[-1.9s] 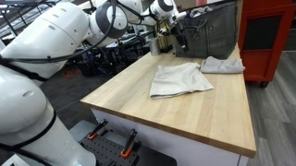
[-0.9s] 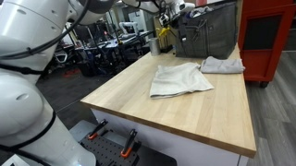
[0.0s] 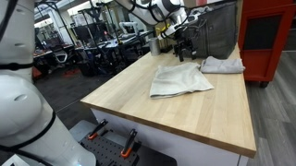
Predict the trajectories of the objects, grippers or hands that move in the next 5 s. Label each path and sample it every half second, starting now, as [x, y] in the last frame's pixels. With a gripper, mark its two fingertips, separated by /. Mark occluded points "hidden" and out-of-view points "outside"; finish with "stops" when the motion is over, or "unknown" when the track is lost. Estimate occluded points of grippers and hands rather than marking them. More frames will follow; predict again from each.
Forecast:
cream cloth towel: [179, 80] [179, 80] [179, 80] [179, 80] [179, 80] [179, 80] [179, 80] [175, 83] [169, 87] [166, 89] [166, 89]
gripper: [194, 60]/[182, 61] [187, 63]/[174, 64] [180, 65]/[169, 64] [167, 70]/[161, 68] [165, 72]/[165, 72] [165, 84]/[165, 84] [163, 91]/[163, 91] [157, 94]/[157, 94] [144, 100]/[144, 100] [149, 89]/[148, 88] [151, 70]/[150, 70]

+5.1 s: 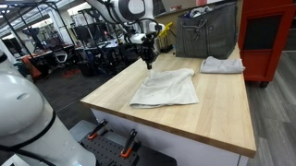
gripper: [150, 69]/[150, 69] [151, 66]/[150, 66] [159, 73]/[159, 73] [160, 74]/[160, 74] [155, 71]/[155, 71] [156, 65]/[155, 65] [159, 61]/[159, 61] [158, 65]/[158, 65] [153, 76]/[153, 76] [154, 80]/[150, 78] [154, 79]/[142, 75]

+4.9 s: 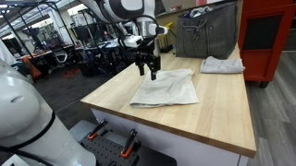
gripper: [154, 79]/[143, 75] [154, 79]/[141, 75] [153, 78]/[141, 74] [146, 69]/[135, 67] [143, 63]/[132, 61] [143, 63]/[132, 62] [145, 62]/[134, 61] [149, 67]/[140, 66] [152, 70]/[144, 70] [152, 73]/[147, 73] [151, 71]/[150, 71]

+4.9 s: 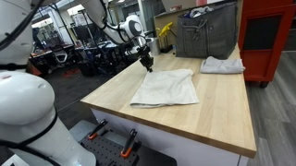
cream cloth towel: [166, 88] [161, 85] [156, 81] [152, 79] [151, 78] [151, 79] [151, 80] [152, 81] stops
gripper: [151, 72]/[149, 72] [149, 70]/[149, 70] [139, 63]/[138, 63] [134, 59]/[134, 59] [137, 56]/[137, 56] [137, 59]/[137, 59] [138, 67]/[138, 67] [144, 72]/[144, 72] [140, 74]/[140, 74] [132, 82]/[132, 81] [134, 91]/[134, 91]

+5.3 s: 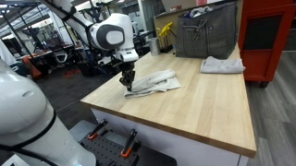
gripper: [130, 90]/[130, 90] [123, 90]/[124, 90] [122, 93]/[122, 93] [123, 94]/[124, 94] [122, 95]/[127, 91] [135, 88]/[142, 80] [149, 84]/[151, 75] [155, 87]/[156, 78] [158, 85]/[158, 80] [159, 80]/[159, 79] [160, 78]/[160, 77]

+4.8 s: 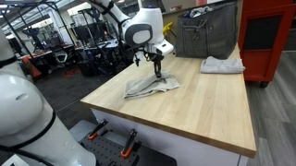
gripper: [160, 77]/[160, 77] [161, 80]/[161, 80] [162, 81]/[162, 81] [156, 78]/[156, 78] [154, 81]/[155, 79] [152, 80]/[154, 74] [151, 73]/[152, 69] [160, 80]/[160, 80] [167, 84]/[167, 84] [162, 77]/[162, 77] [159, 73]/[159, 73]

